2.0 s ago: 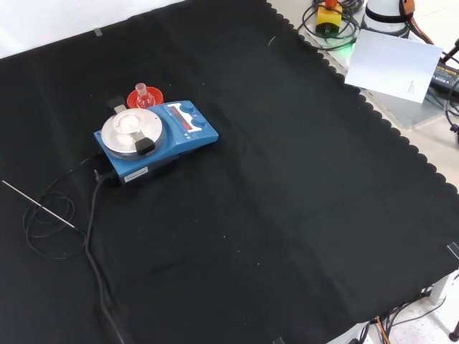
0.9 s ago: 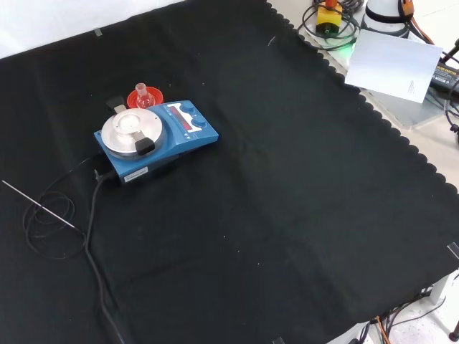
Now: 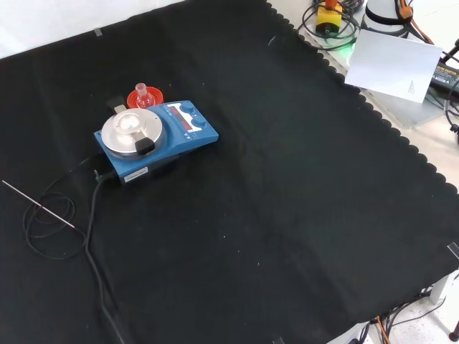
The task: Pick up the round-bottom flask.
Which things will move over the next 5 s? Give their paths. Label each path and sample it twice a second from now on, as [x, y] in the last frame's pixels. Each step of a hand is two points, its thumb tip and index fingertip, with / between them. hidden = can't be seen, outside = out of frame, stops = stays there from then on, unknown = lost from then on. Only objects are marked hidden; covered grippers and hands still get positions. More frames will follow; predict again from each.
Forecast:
white five-fingered robot hand: outside [195, 10]/[158, 1] [177, 42]/[146, 32] [168, 62]/[136, 52] [161, 66]/[130, 51] [161, 76]/[133, 65] [159, 83]/[134, 74] [157, 88]/[132, 79] [155, 92]/[130, 82] [153, 95]/[129, 84] [152, 95]/[127, 84]

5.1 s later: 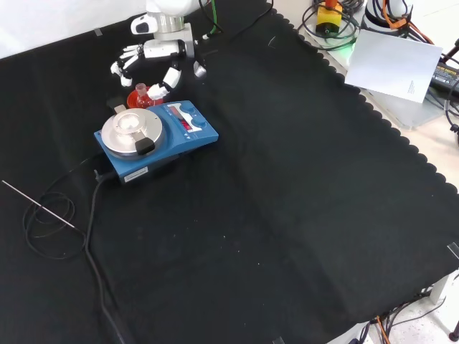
round-bottom glass flask: [144, 97] [144, 97] [144, 97] [144, 97] [144, 97] [144, 97] [144, 97] [144, 97] [144, 96] [143, 92] [143, 86]
white five-fingered robot hand: [151, 95]/[127, 84] [151, 97]/[129, 86] [150, 98]/[130, 88] [149, 96]/[131, 88] [149, 96]/[132, 88] [148, 93]/[132, 86] [147, 94]/[132, 87] [147, 95]/[134, 88] [147, 95]/[135, 88] [147, 92]/[135, 85] [147, 86]/[135, 79]

